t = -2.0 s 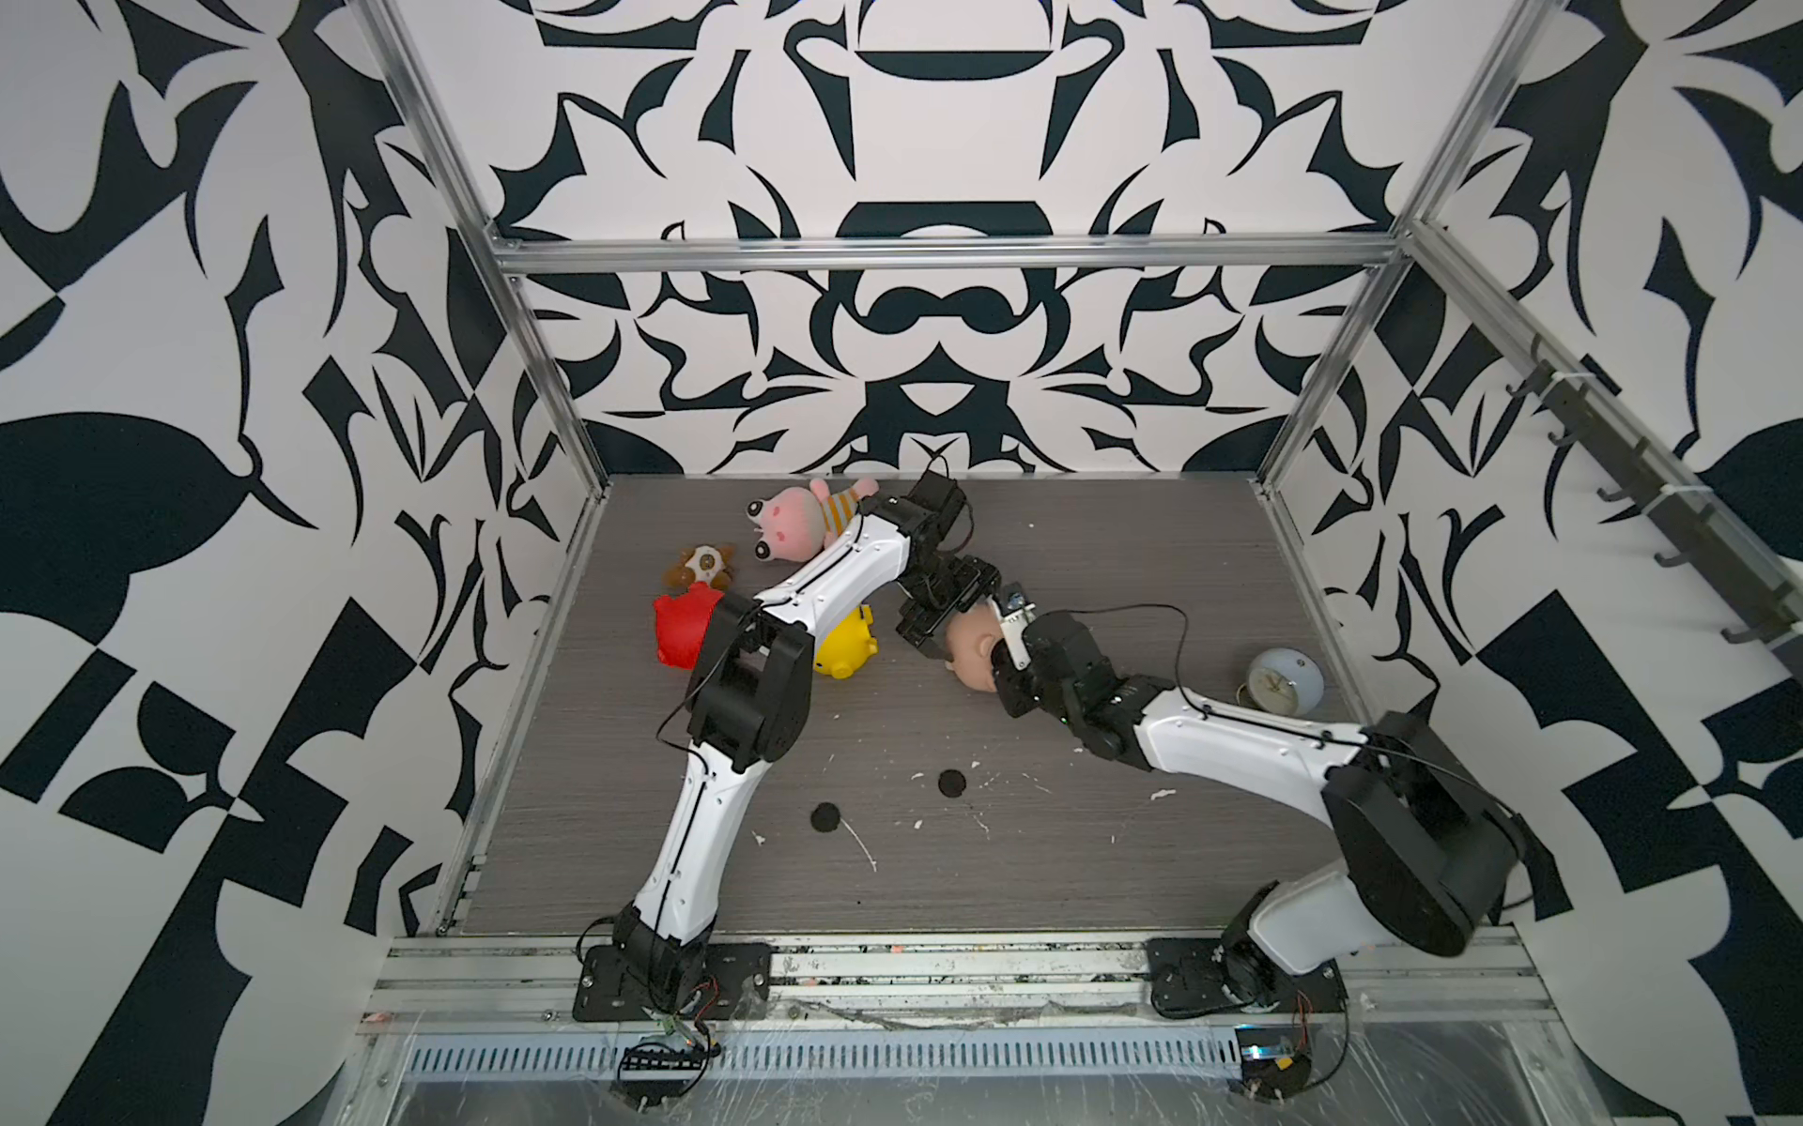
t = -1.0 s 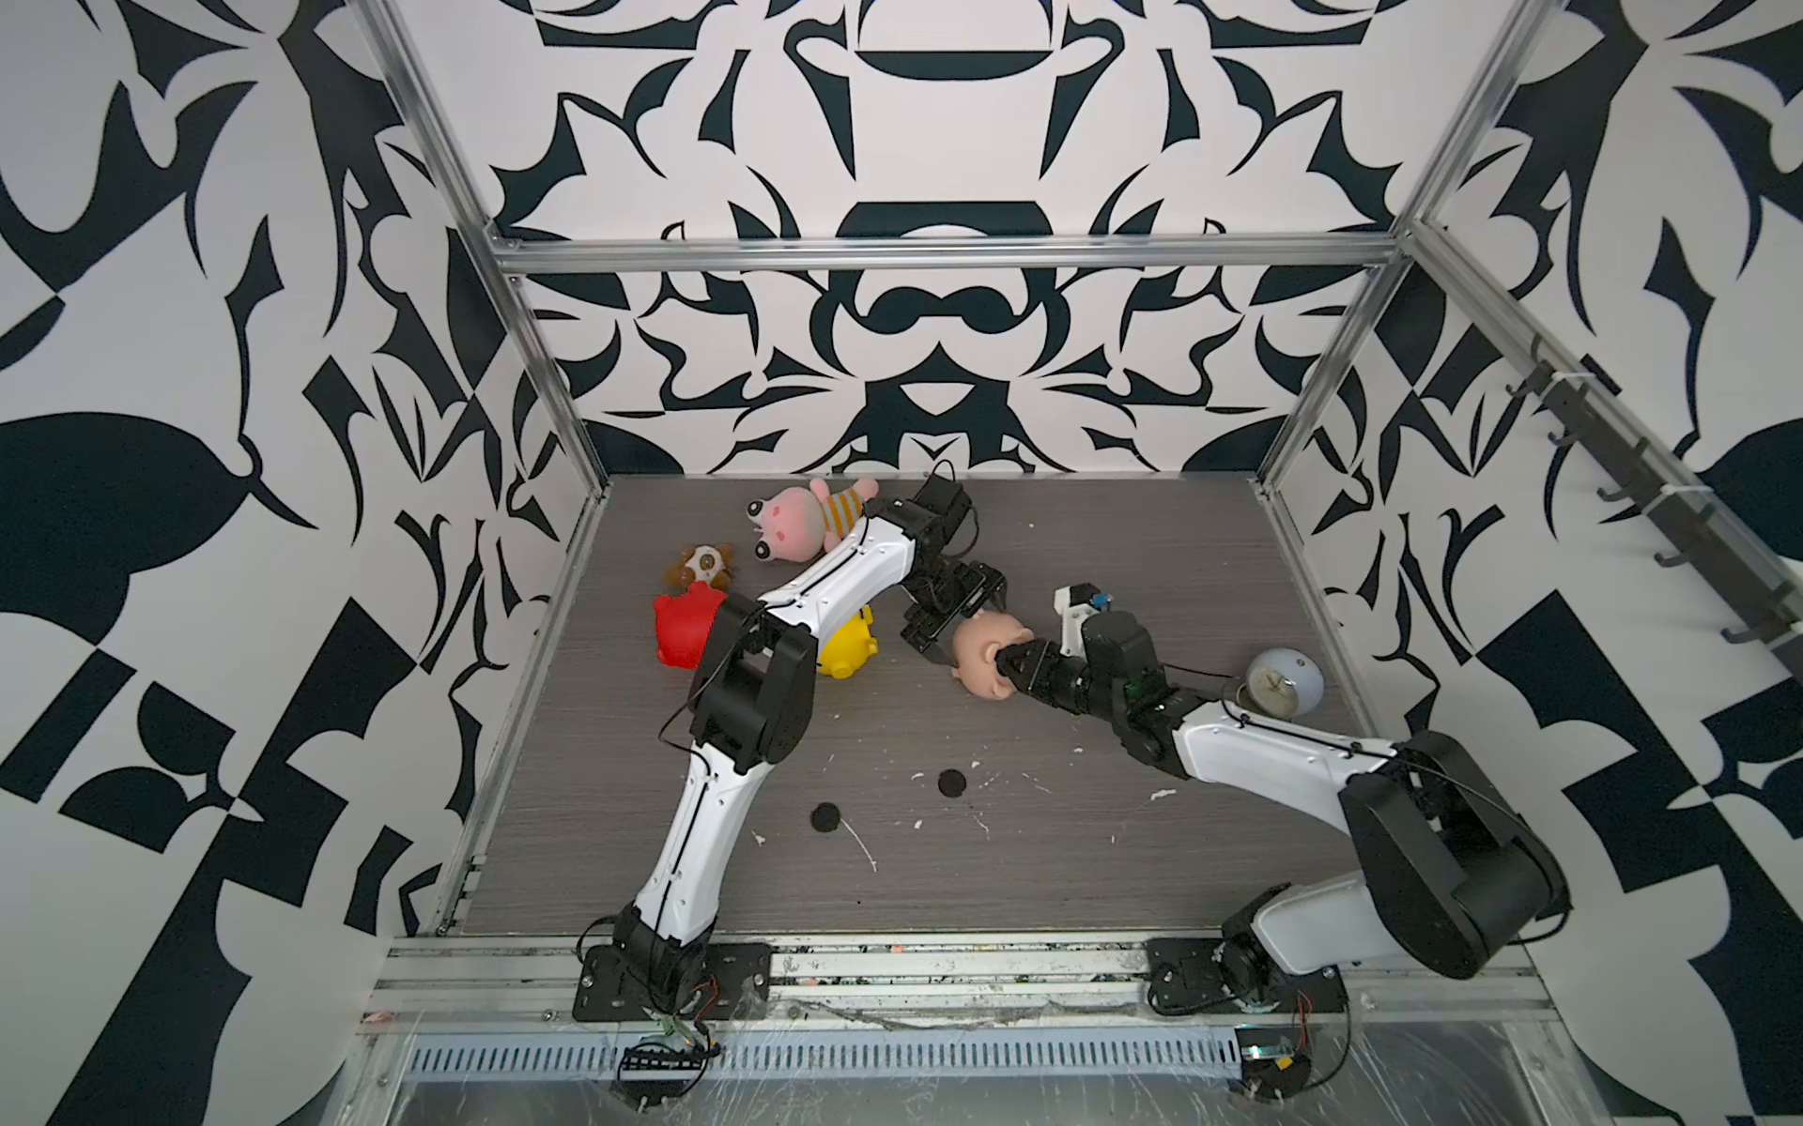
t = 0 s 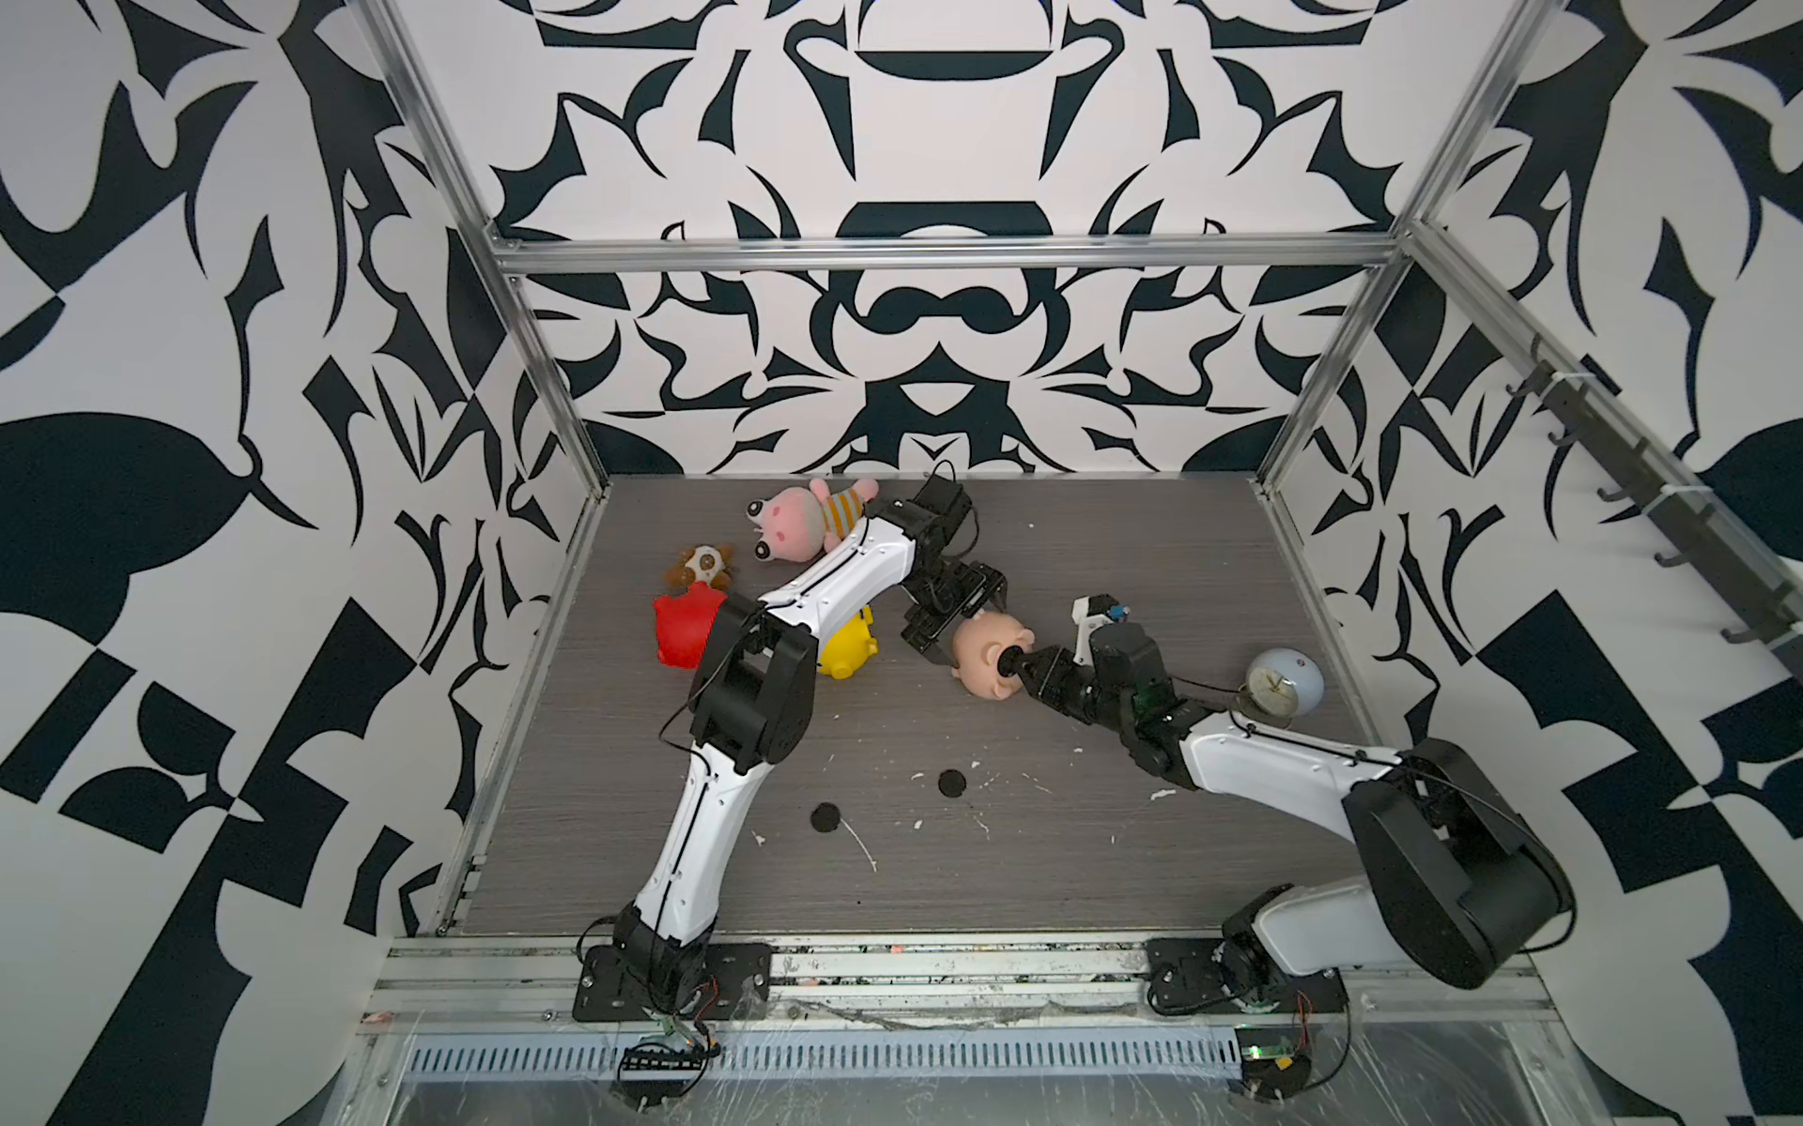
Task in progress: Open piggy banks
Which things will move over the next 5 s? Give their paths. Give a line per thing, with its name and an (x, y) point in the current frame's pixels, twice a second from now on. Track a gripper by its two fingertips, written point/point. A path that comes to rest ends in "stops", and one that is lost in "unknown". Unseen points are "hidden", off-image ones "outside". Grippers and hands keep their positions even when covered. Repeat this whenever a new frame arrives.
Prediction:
left gripper: (949, 662)/(1009, 611) (947, 659)/(1006, 609) (944, 656)/(1003, 605) (942, 654)/(1001, 600) (938, 647)/(997, 594) (938, 647)/(997, 594) (944, 662)/(1006, 611) (944, 670)/(1006, 619) (941, 642)/(1006, 597) (896, 636)/(966, 602) (901, 664)/(966, 619)

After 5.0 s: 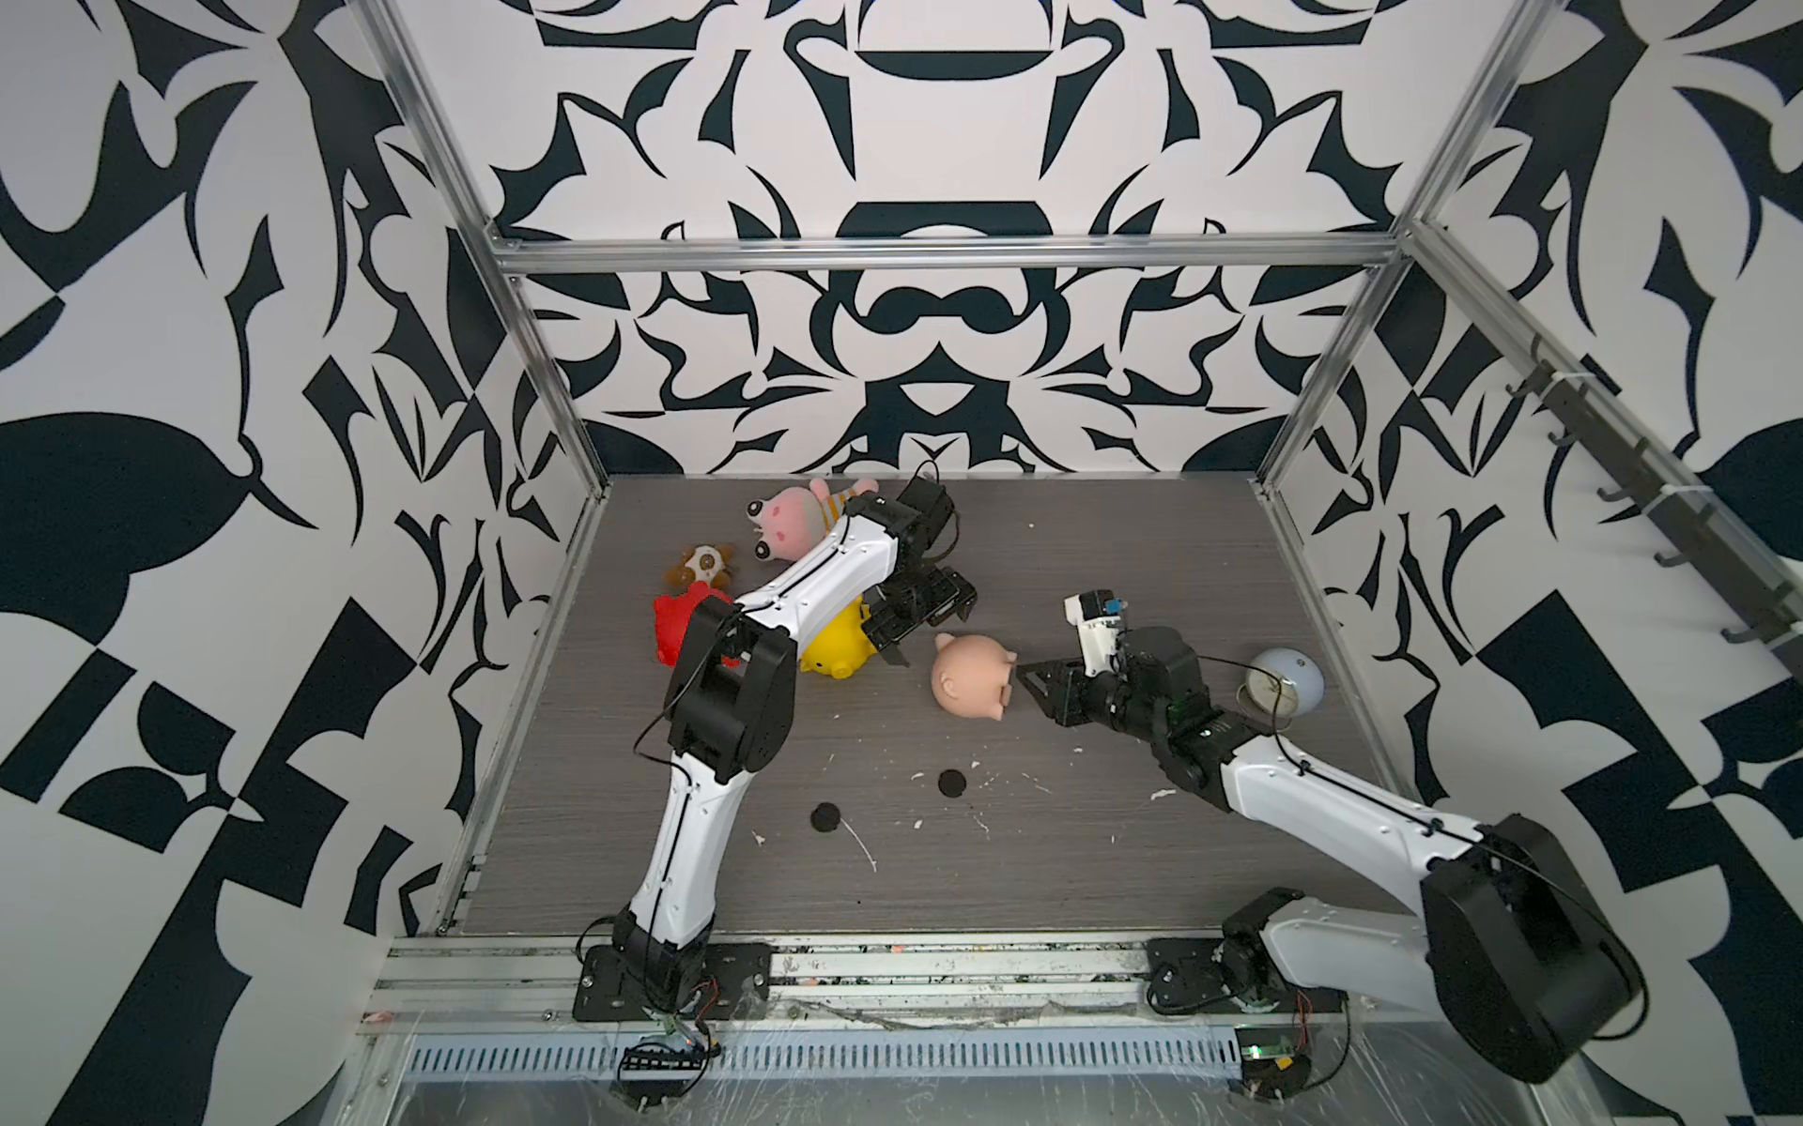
pink piggy bank: (972, 676) (975, 723) (967, 689) stops
left gripper: (901, 664)/(966, 619) (910, 656)/(975, 611) (893, 672)/(964, 629) (905, 686)/(970, 643) (955, 642)/(1016, 598) (919, 640)/(985, 602) (912, 686)/(981, 650) (933, 702)/(1006, 682) (934, 694)/(1016, 698) stops
right gripper: (1017, 678)/(1020, 667) (1020, 701)/(1023, 690) (1009, 712)/(1013, 703) (996, 723)/(999, 711) (985, 727)/(990, 716) (1001, 714)/(1006, 703) (1019, 714)/(1023, 703) (1024, 721)/(1027, 709) stops

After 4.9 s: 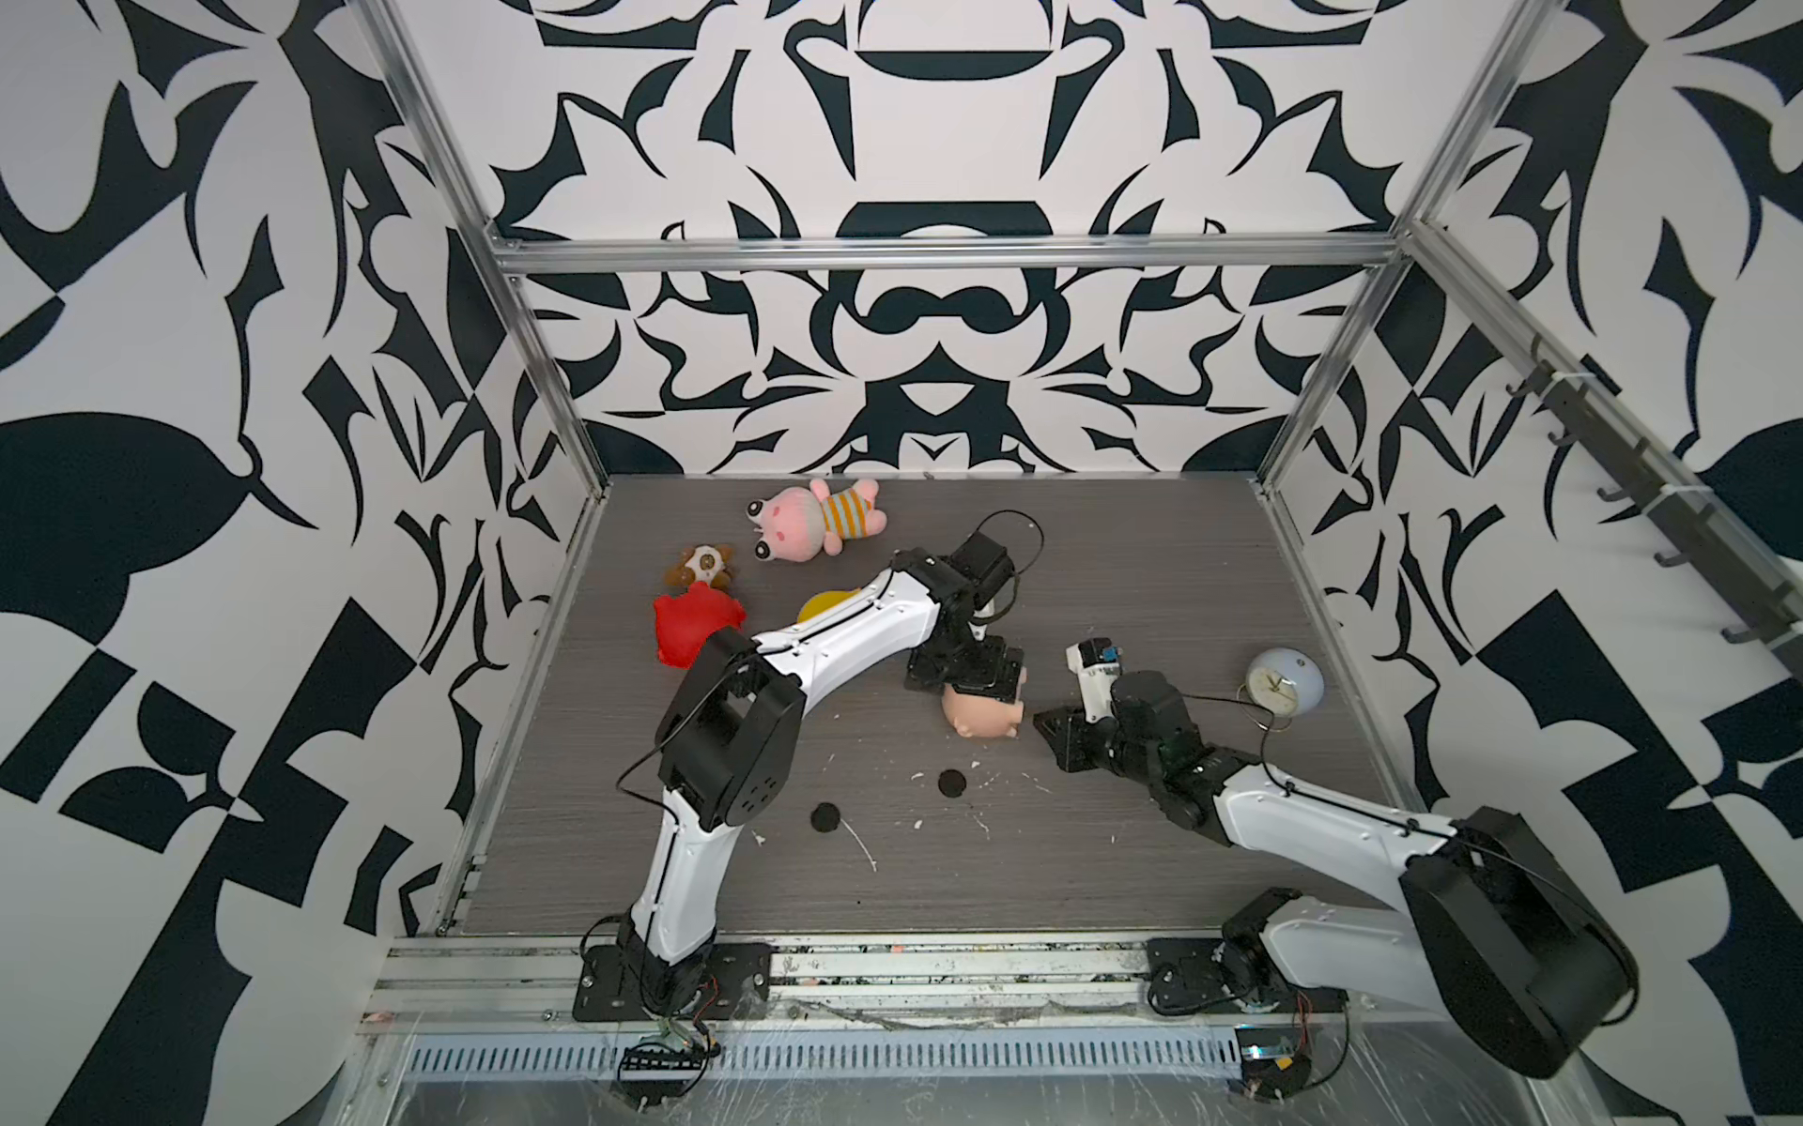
pink piggy bank: (980, 695) (977, 692) (974, 689) (971, 685) (963, 663) (956, 651) (967, 635) stops
left gripper: (941, 695)/(1020, 701) (960, 702)/(1007, 674) (963, 703)/(1002, 669) (961, 702)/(997, 666) (954, 705)/(986, 664) (947, 699)/(978, 660) (943, 610)/(974, 584) (956, 590)/(989, 574) (970, 610)/(1003, 594) stops
right gripper: (1031, 723)/(1034, 712) (1020, 716)/(1024, 705) (1002, 700)/(1008, 689) (999, 697)/(1004, 685) (989, 687)/(994, 676) (986, 684)/(992, 673) (982, 682)/(988, 671) (985, 681)/(990, 670) (1004, 681)/(1007, 670) (1006, 659)/(1011, 647) (998, 651)/(1004, 640)

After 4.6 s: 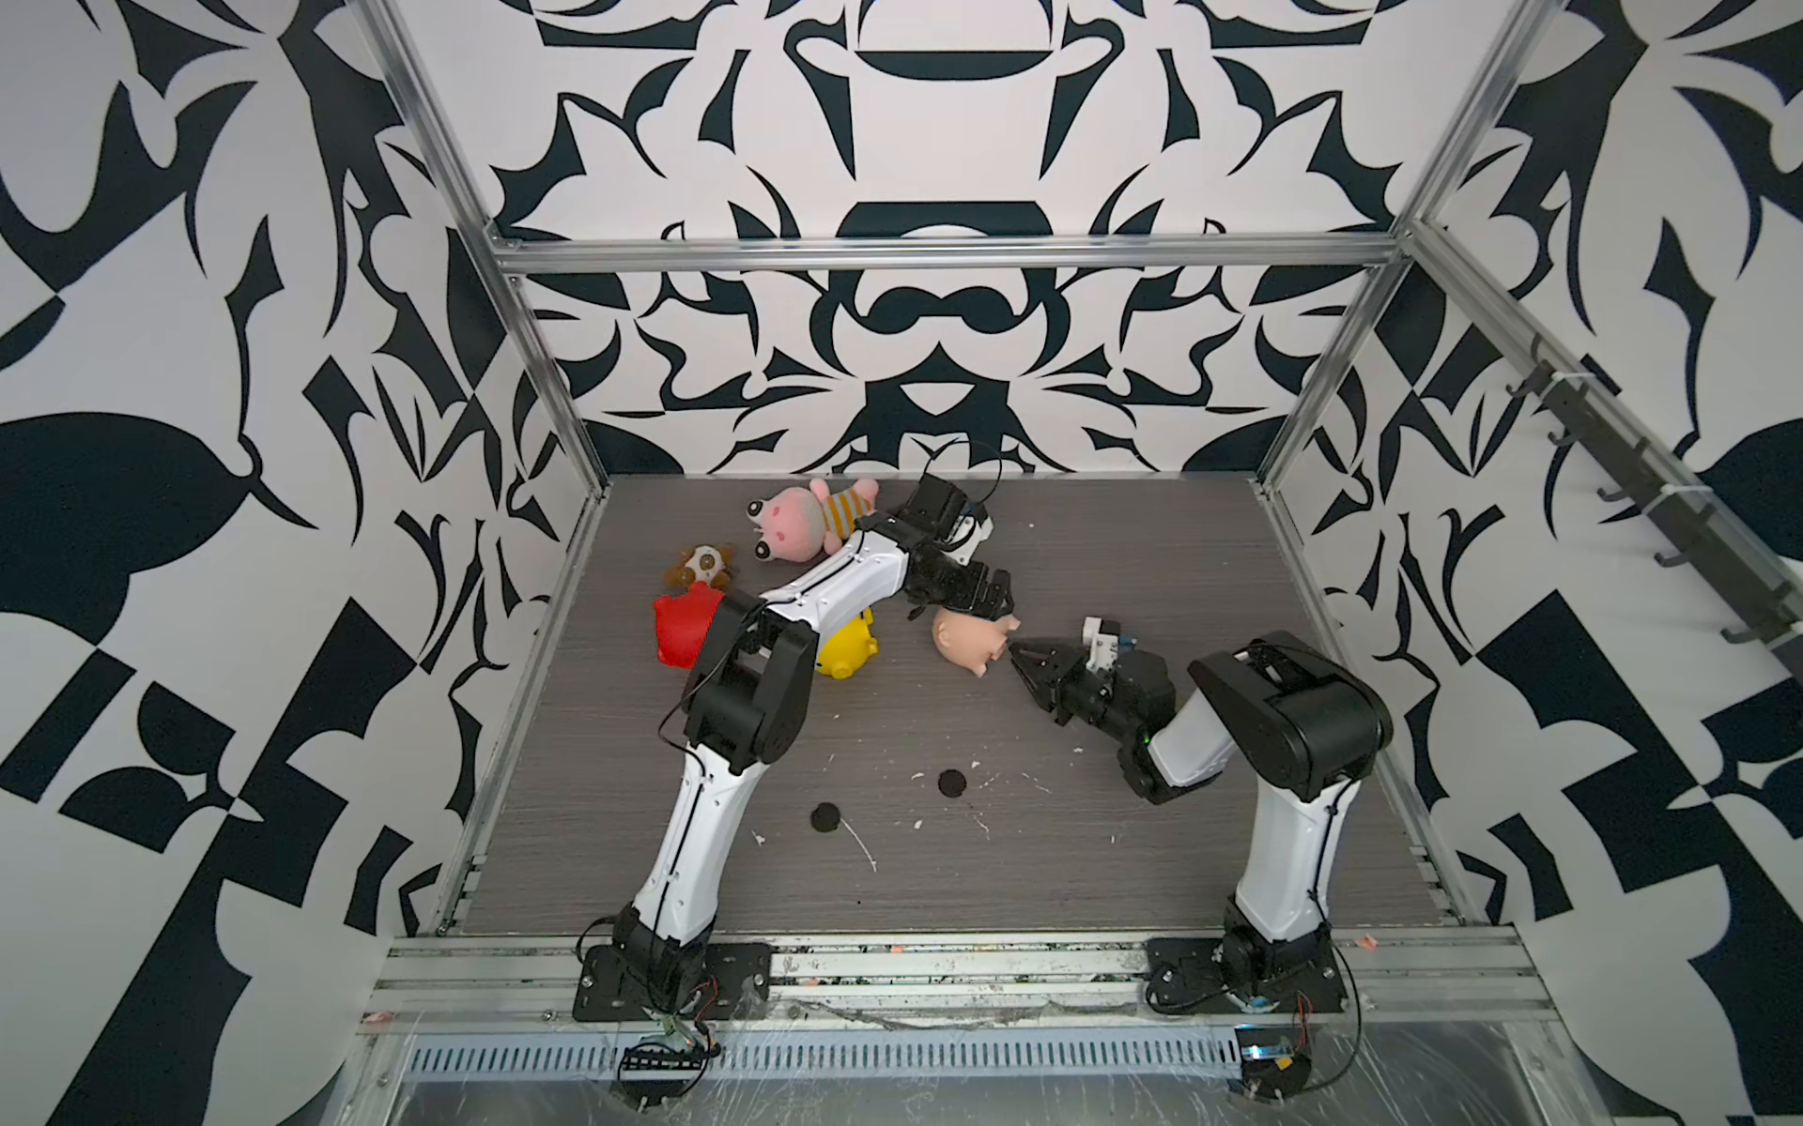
pink piggy bank: (972, 631) (966, 632) (960, 633) (954, 633) (948, 631) (942, 628) (937, 626) (933, 624) (930, 619) (924, 614) (930, 633)
left gripper: (978, 619)/(1014, 602) (973, 621)/(1005, 601) (968, 623)/(996, 600) (962, 625)/(987, 599) (955, 624)/(980, 597) (948, 622)/(973, 594) (943, 620)/(968, 591) (939, 616)/(964, 588) (935, 611)/(964, 583) (930, 600)/(961, 574) (927, 614)/(975, 588)
right gripper: (1006, 653)/(1011, 642) (997, 651)/(1002, 640) (988, 649)/(993, 638) (979, 647)/(985, 636) (972, 646)/(979, 633) (965, 645)/(973, 631) (960, 645)/(968, 631) (956, 645)/(964, 631) (952, 642)/(961, 631) (944, 636)/(949, 625) (930, 662)/(938, 650)

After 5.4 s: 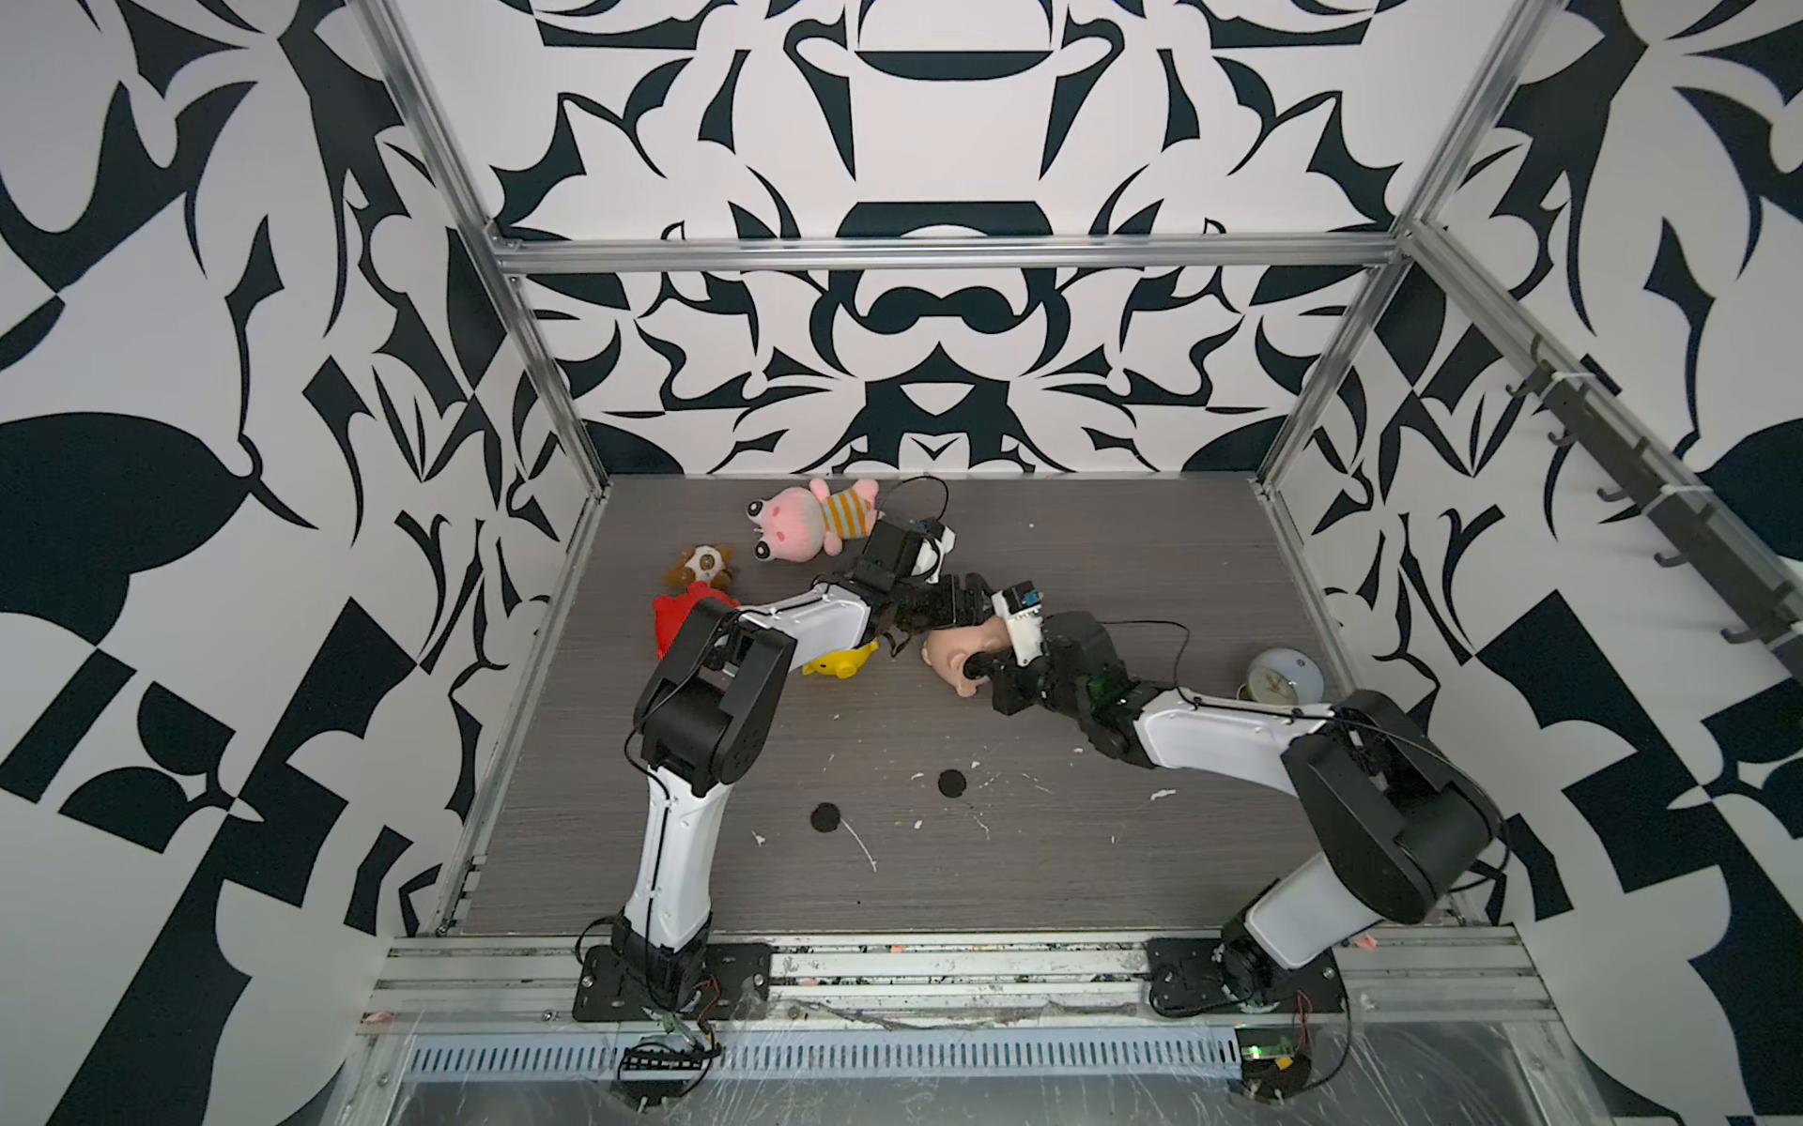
right gripper: (964, 670)/(972, 659) (1009, 676)/(1014, 664) (1009, 673)/(1014, 662) (975, 687)/(983, 676) (989, 687)/(997, 676) (994, 685)/(1002, 673) (992, 684)/(1001, 673) (981, 679)/(990, 668) (978, 678)/(986, 667) (971, 678)/(979, 667) (998, 700)/(1006, 689)

